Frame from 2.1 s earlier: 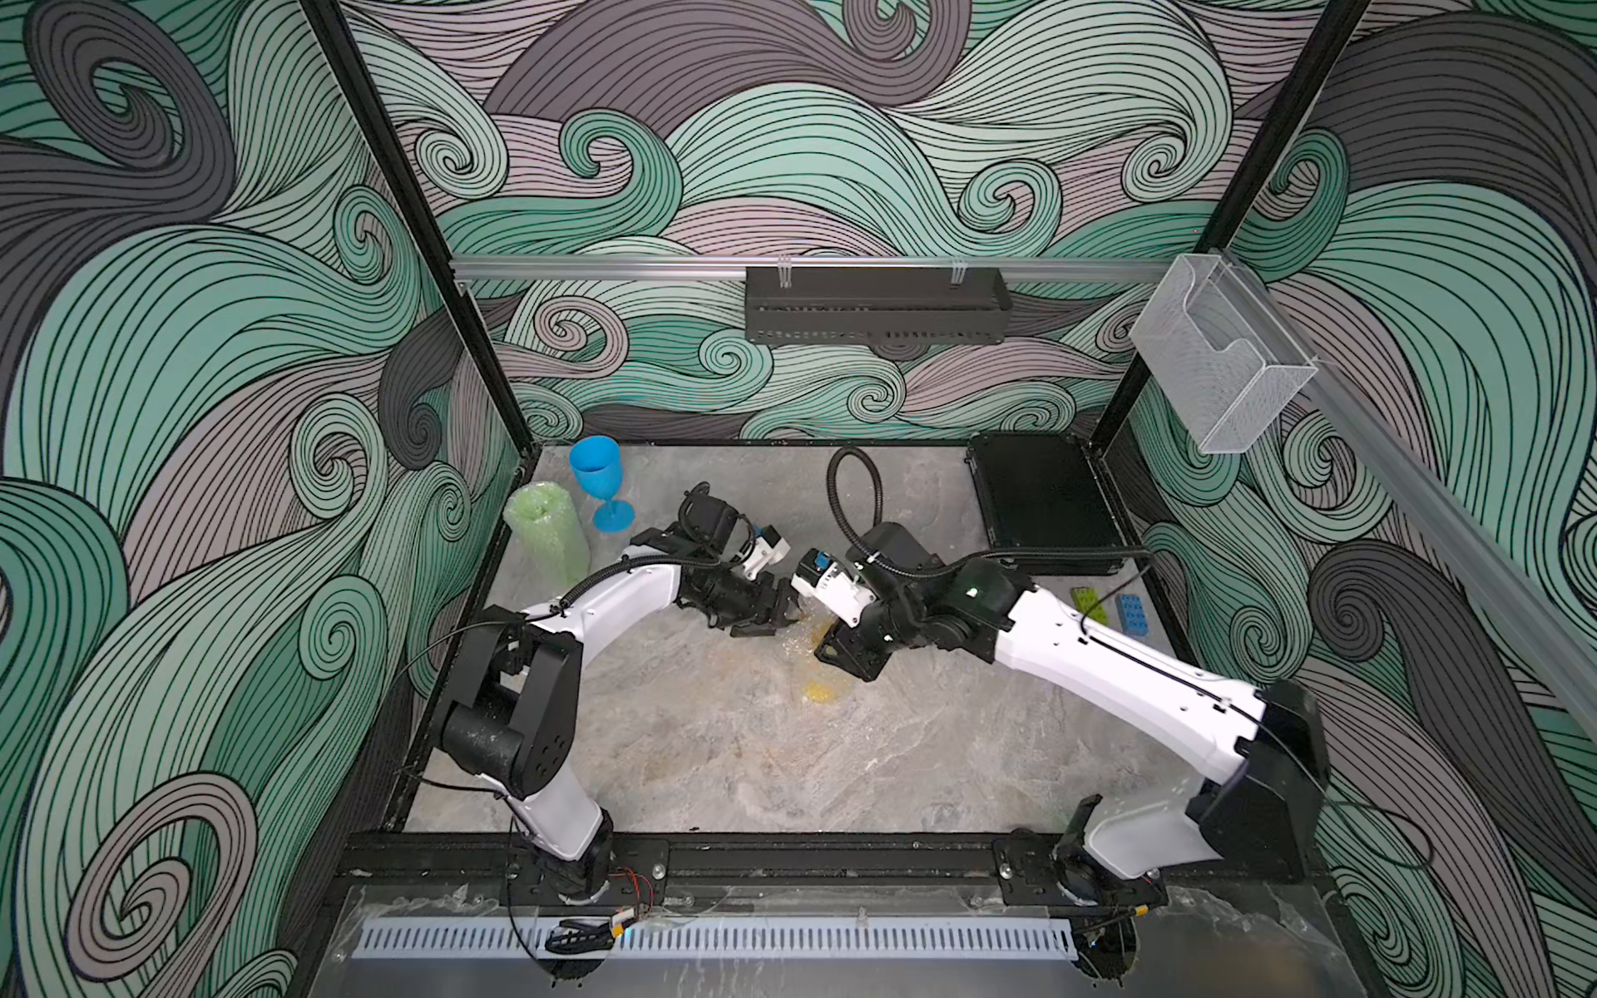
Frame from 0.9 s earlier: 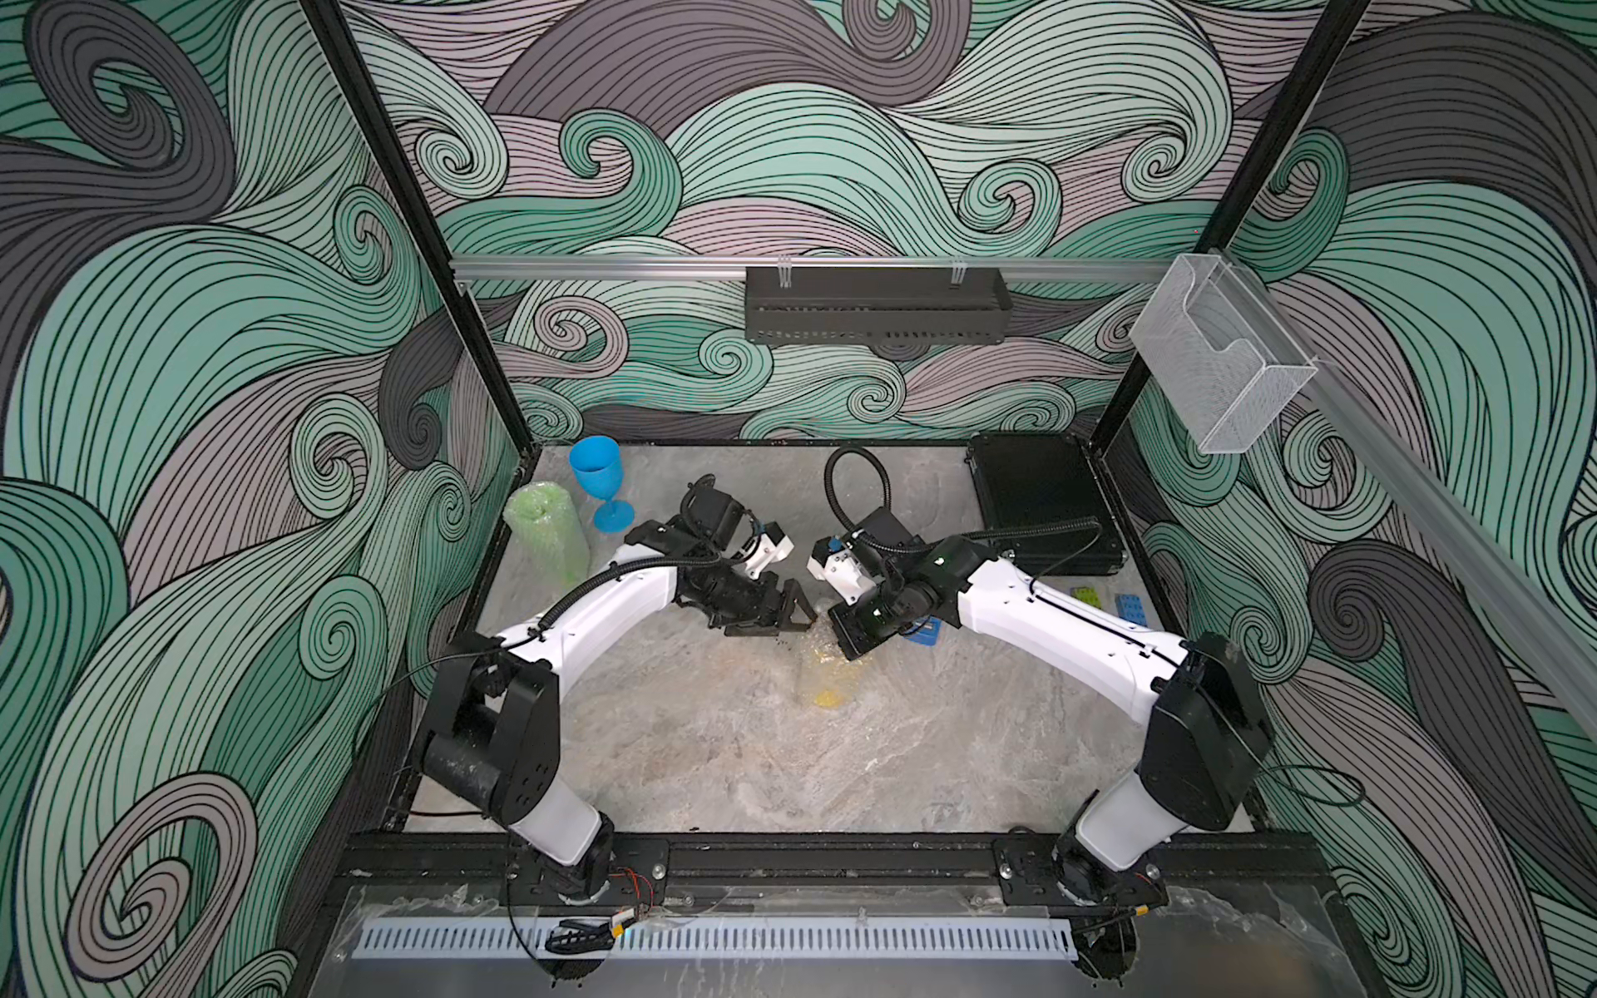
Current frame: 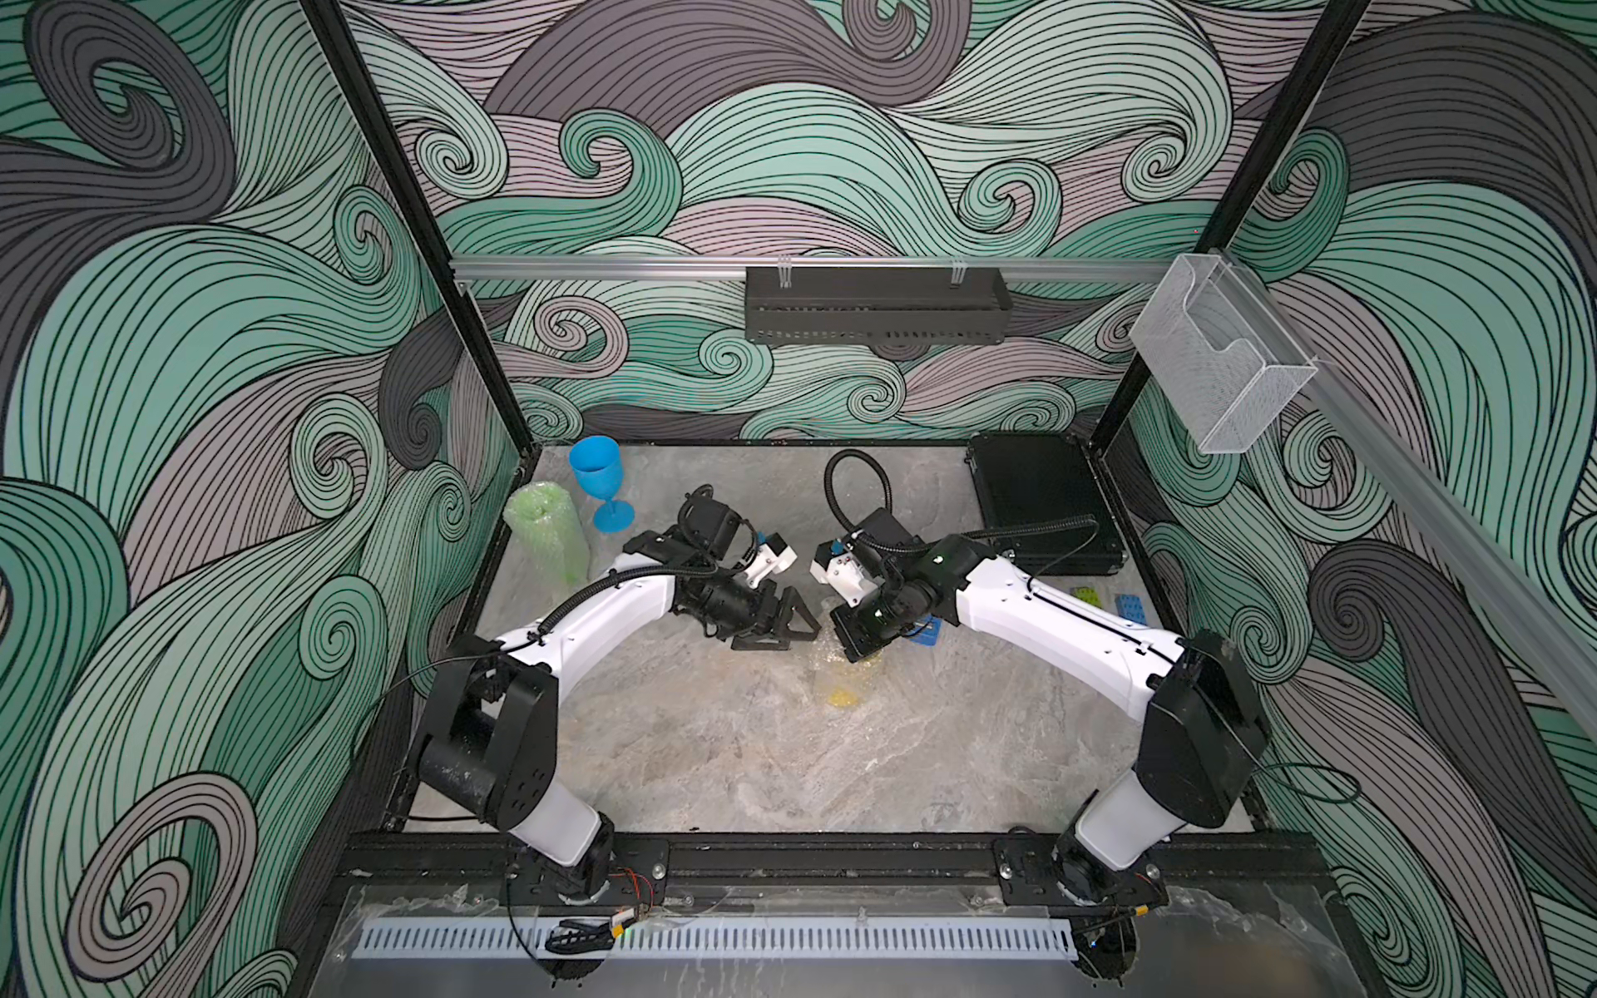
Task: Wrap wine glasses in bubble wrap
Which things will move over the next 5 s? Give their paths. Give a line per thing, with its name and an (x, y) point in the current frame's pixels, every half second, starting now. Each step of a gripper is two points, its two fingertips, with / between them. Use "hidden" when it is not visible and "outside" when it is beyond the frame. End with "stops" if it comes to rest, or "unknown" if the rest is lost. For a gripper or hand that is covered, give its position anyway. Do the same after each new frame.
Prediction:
yellow wine glass in bubble wrap: (843, 664) (846, 666) (858, 666) (857, 665) (856, 662) (858, 659) (860, 659) (853, 657) (878, 566) (937, 495) (958, 490)
robot's left gripper: (790, 644)/(821, 636) (799, 649)/(830, 639) (809, 650)/(839, 643) (810, 647)/(840, 641) (804, 646)/(840, 640) (802, 644)/(838, 639) (802, 645)/(839, 640) (777, 614)/(817, 621) (677, 610)/(725, 620) (664, 609)/(715, 623) (658, 604)/(710, 618)
robot's right gripper: (833, 647)/(834, 647) (830, 648)/(831, 647) (852, 631)/(853, 630) (836, 634)/(837, 633) (846, 658)/(847, 658) (857, 653)/(859, 652) (883, 619)/(901, 614) (885, 632)/(888, 631) (910, 530)/(913, 529) (986, 463)/(988, 463) (985, 479)/(996, 479)

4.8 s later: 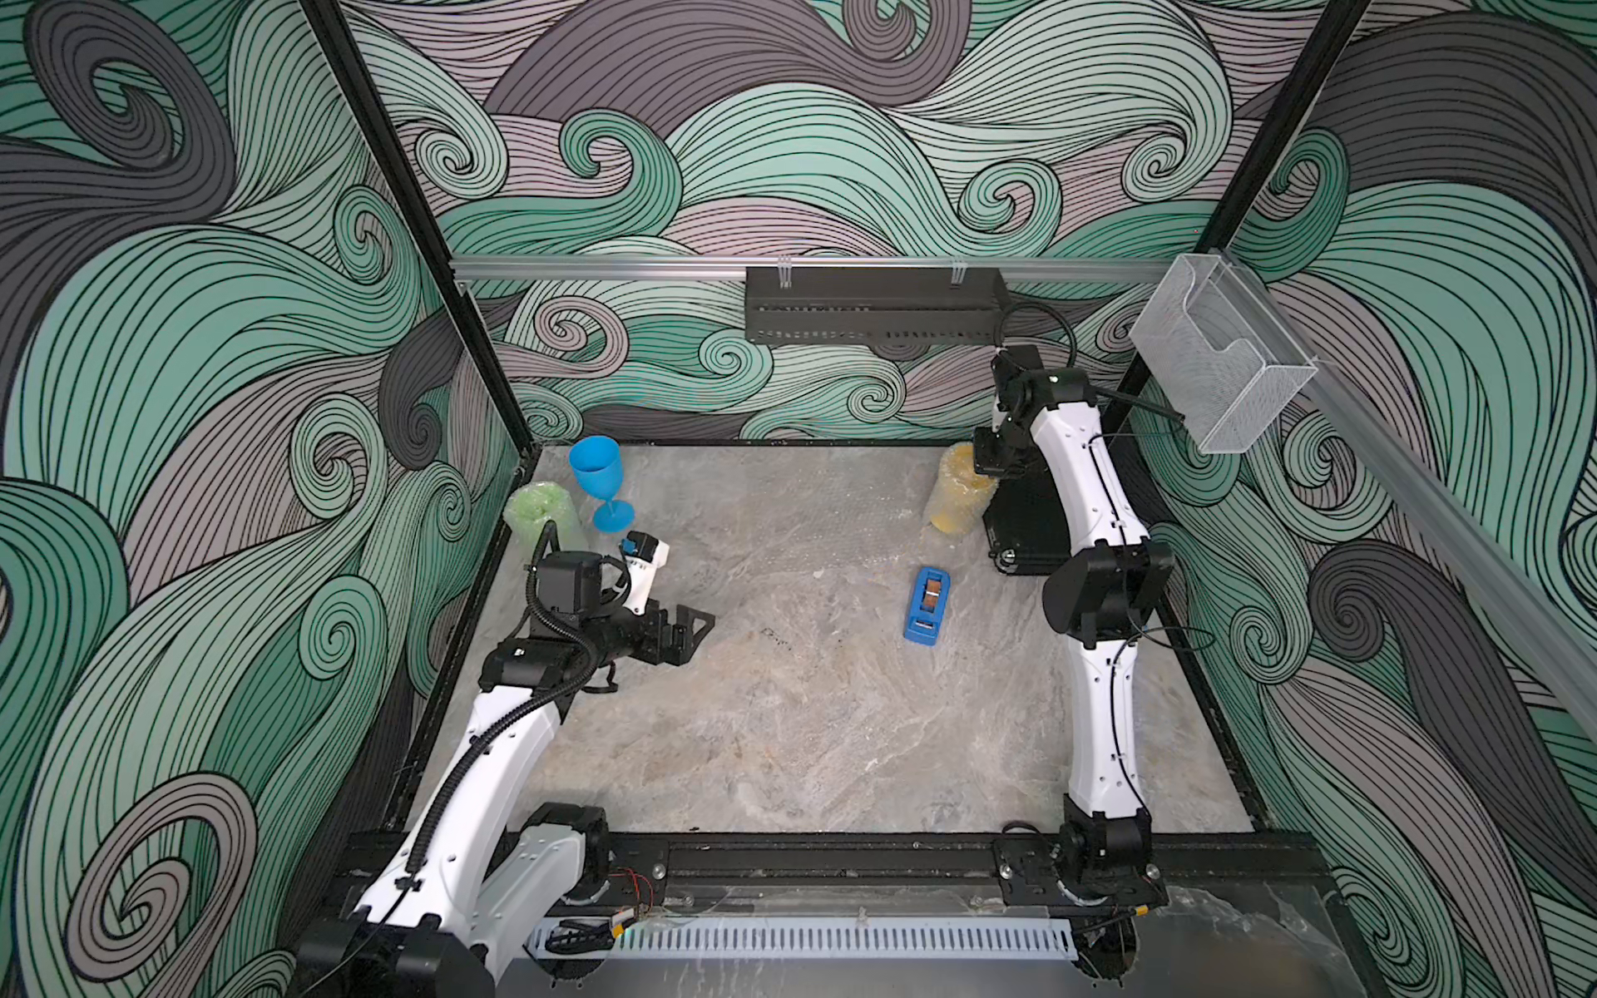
robot's left gripper: (660, 605)/(711, 619) (654, 594)/(709, 610) (704, 519)/(757, 545) (749, 504)/(794, 535) (756, 505)/(796, 537) (755, 532)/(790, 573) (718, 578)/(744, 630) (771, 530)/(805, 578) (801, 573)/(832, 619) (796, 575)/(826, 627) (669, 486)/(713, 514)
robot's right gripper: (994, 473)/(997, 473) (977, 476)/(1002, 478) (1000, 478)/(1044, 482) (1018, 571)/(1089, 577) (1015, 630)/(1084, 637) (1018, 626)/(1089, 632) (1018, 619)/(1088, 629) (1012, 618)/(1081, 627) (1014, 635)/(1083, 642) stops

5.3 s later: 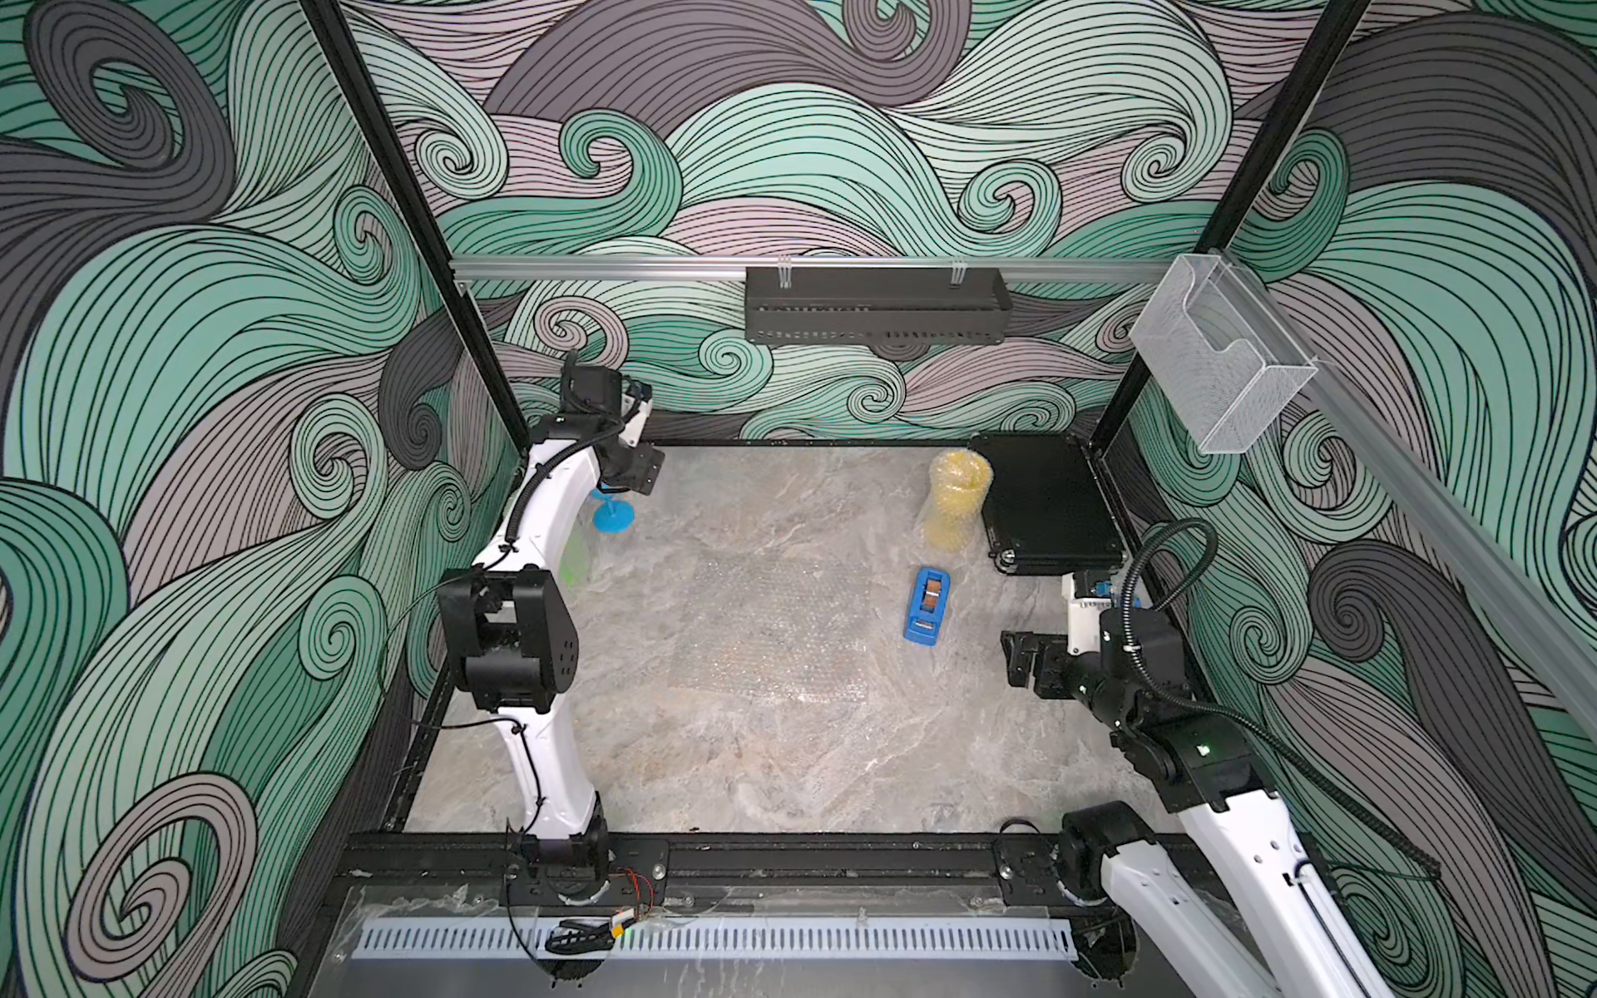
blue wine glass: (601, 482) (603, 482) (631, 484) (723, 497) (779, 604) (776, 605) (779, 609) (789, 610) (803, 609) (791, 630) (791, 635)
robot's left gripper: (605, 457)/(653, 474) (612, 450)/(634, 456) (647, 464)/(649, 465) (723, 484)/(725, 485) (765, 591)/(765, 592) (768, 596)/(769, 598) (768, 604)/(769, 605) (748, 562)/(767, 592) (718, 561)/(757, 561) (735, 607)/(771, 591) (749, 607)/(781, 589)
robot's right gripper: (1003, 636)/(1070, 638) (1002, 636)/(1069, 638) (1000, 637)/(1067, 637) (929, 636)/(971, 609) (831, 673)/(847, 635) (793, 645)/(802, 623) (788, 638)/(795, 619) (804, 642)/(807, 639) (793, 650)/(797, 651) (781, 660)/(785, 661) (787, 667)/(791, 668)

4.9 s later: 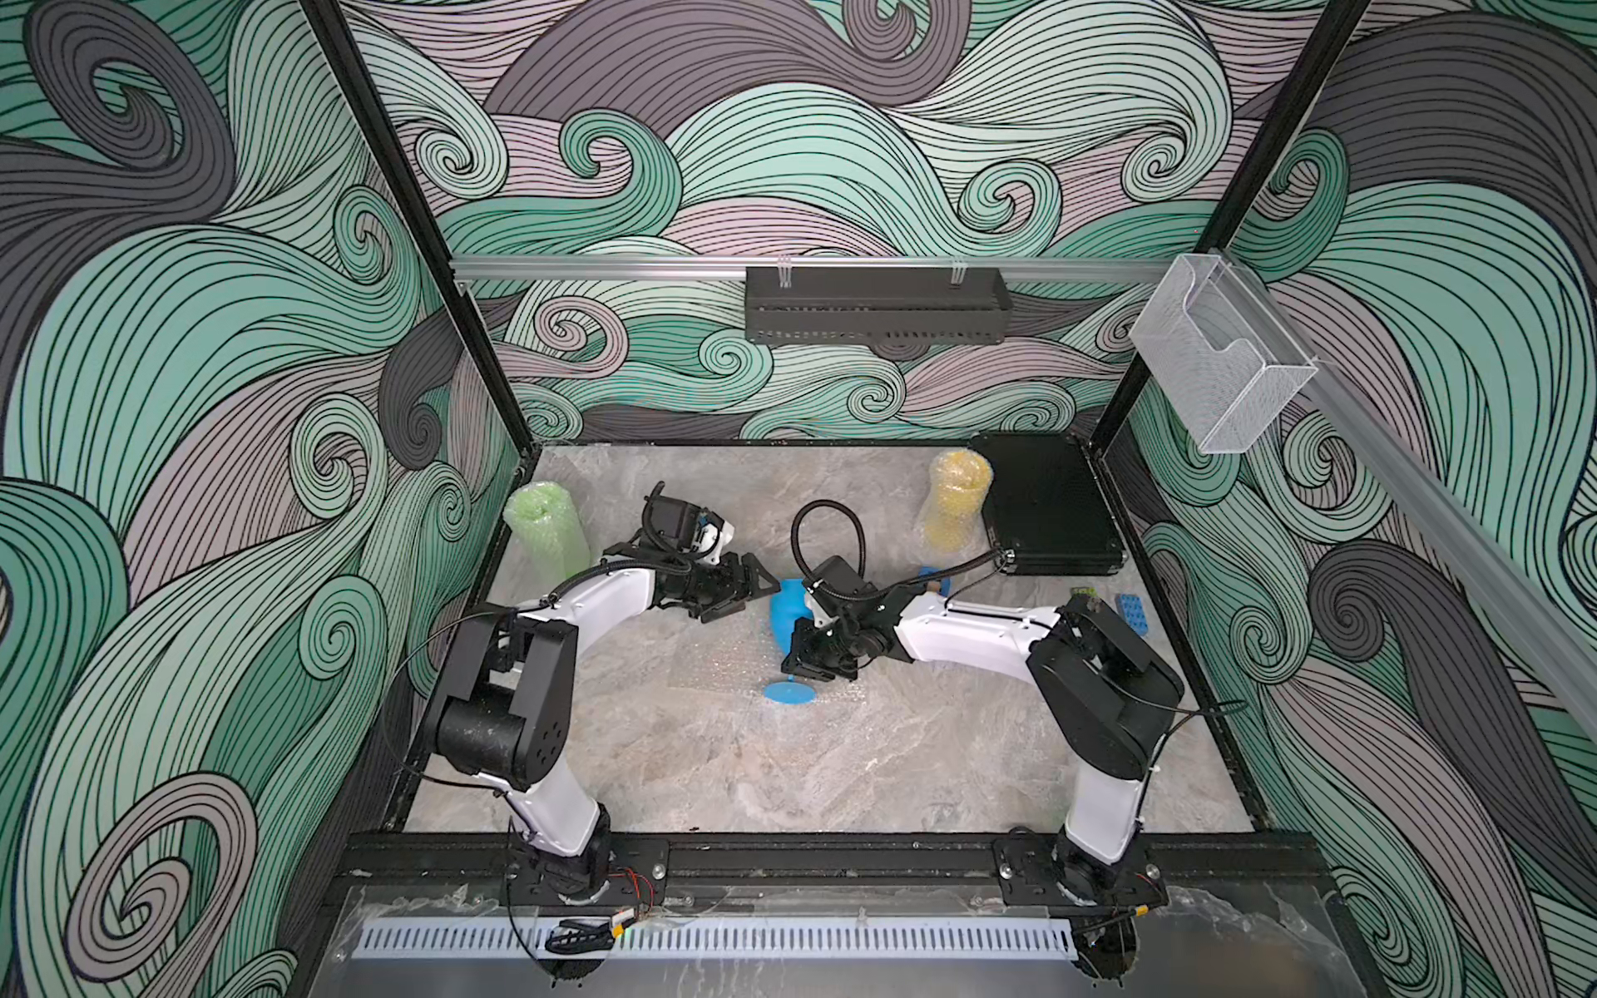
robot's left gripper: (746, 605)/(778, 587) (753, 605)/(786, 587) (756, 604)/(787, 587) (763, 602)/(790, 588) (766, 601)/(791, 588) (767, 601)/(793, 589) (769, 602)/(795, 590) (769, 601)/(795, 590) (761, 610)/(796, 595) (763, 612)/(801, 597) (769, 624)/(803, 615)
robot's right gripper: (787, 668)/(791, 669) (787, 660)/(791, 661) (789, 660)/(793, 661) (786, 658)/(794, 660) (826, 631)/(849, 640) (853, 658)/(883, 670) (834, 647)/(846, 654) (838, 649)/(840, 650) (817, 639)/(818, 639) (803, 640)/(804, 640) (795, 641)/(796, 642)

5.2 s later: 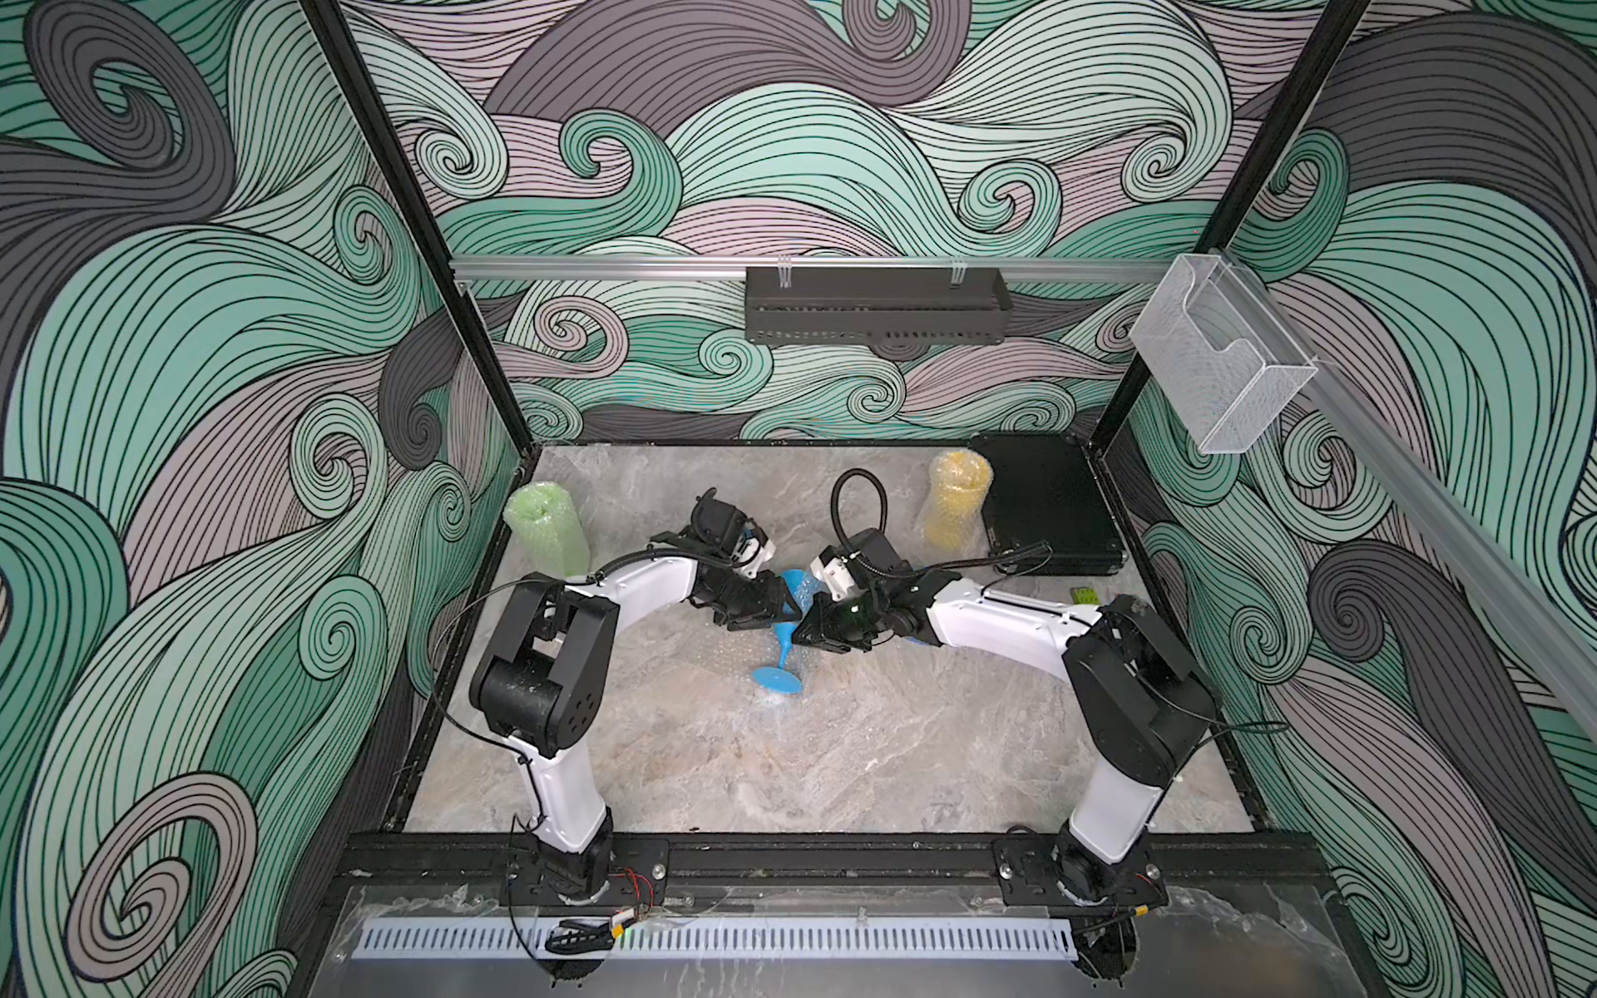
robot's left gripper: (771, 623)/(798, 616) (773, 622)/(797, 617) (774, 622)/(797, 617) (769, 621)/(800, 616) (784, 627)/(812, 637) (804, 651)/(812, 655) (794, 653)/(796, 654) (761, 649)/(769, 652) (766, 578)/(815, 595) stops
robot's right gripper: (792, 639)/(796, 640) (823, 603)/(846, 612) (803, 588)/(838, 603) (798, 579)/(831, 594) stops

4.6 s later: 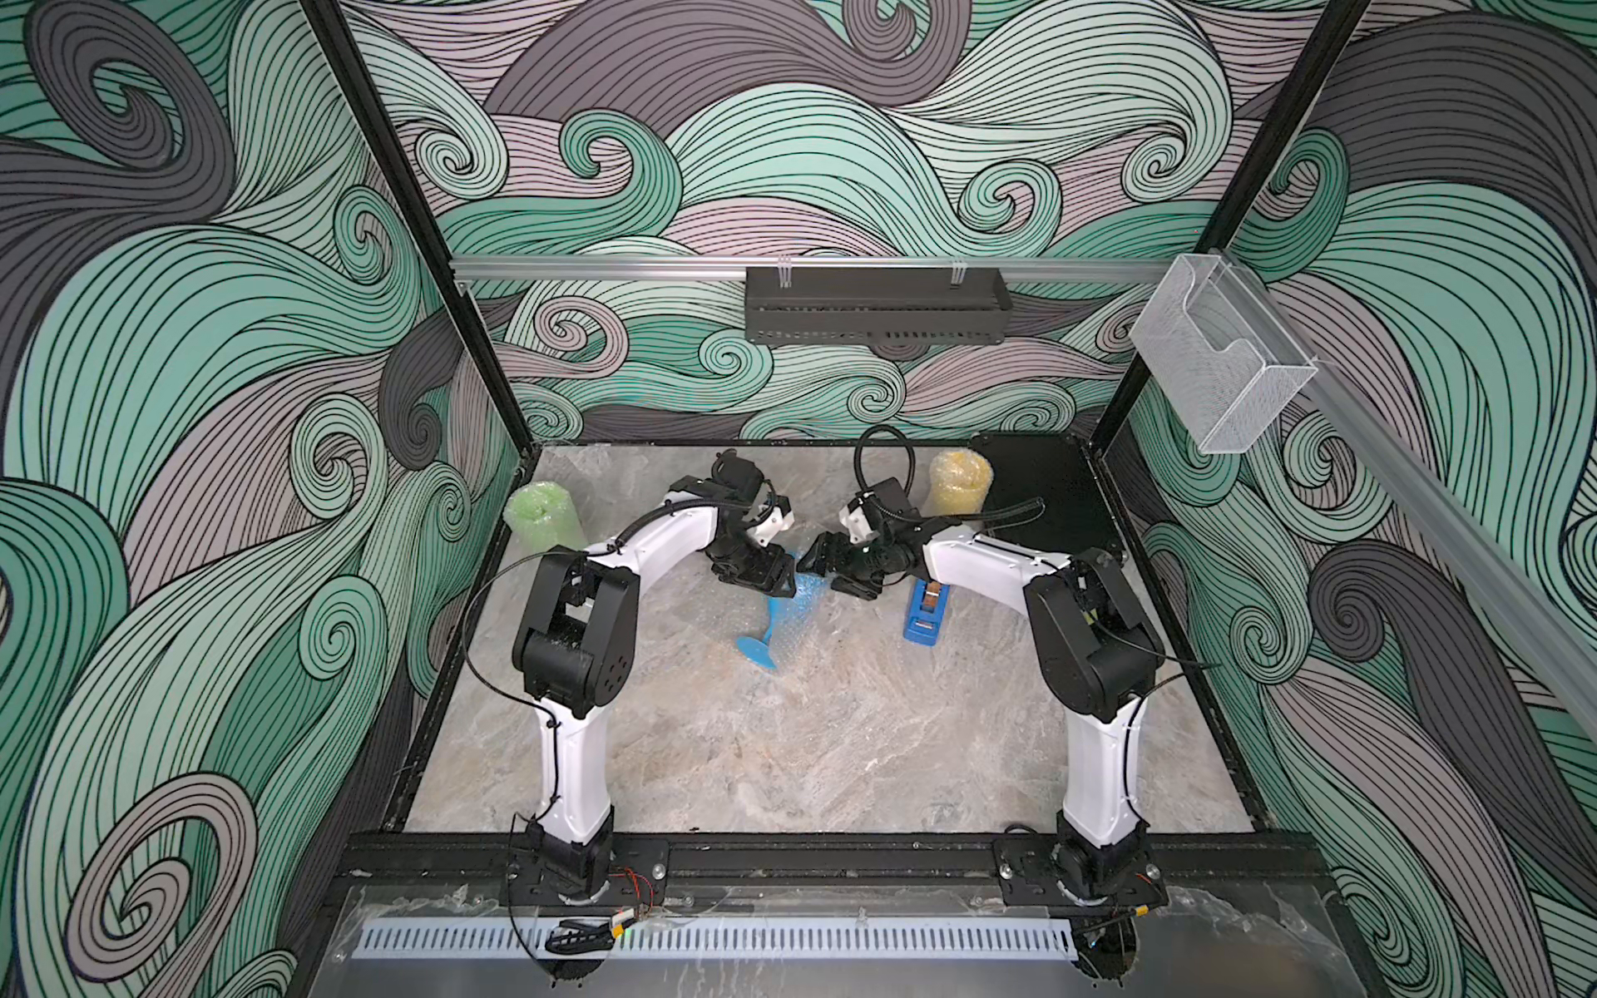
clear bubble wrap sheet: (756, 611) (761, 611) (771, 609) (780, 605) stops
robot's left gripper: (761, 584)/(794, 592) (772, 589)/(808, 595) (785, 613)/(821, 610) (785, 598)/(816, 594) (791, 596)/(811, 593) (791, 596)/(812, 592) (786, 606)/(820, 597) (773, 613)/(813, 606) (708, 577)/(739, 569) (732, 587)/(747, 581) (752, 578)/(771, 560)

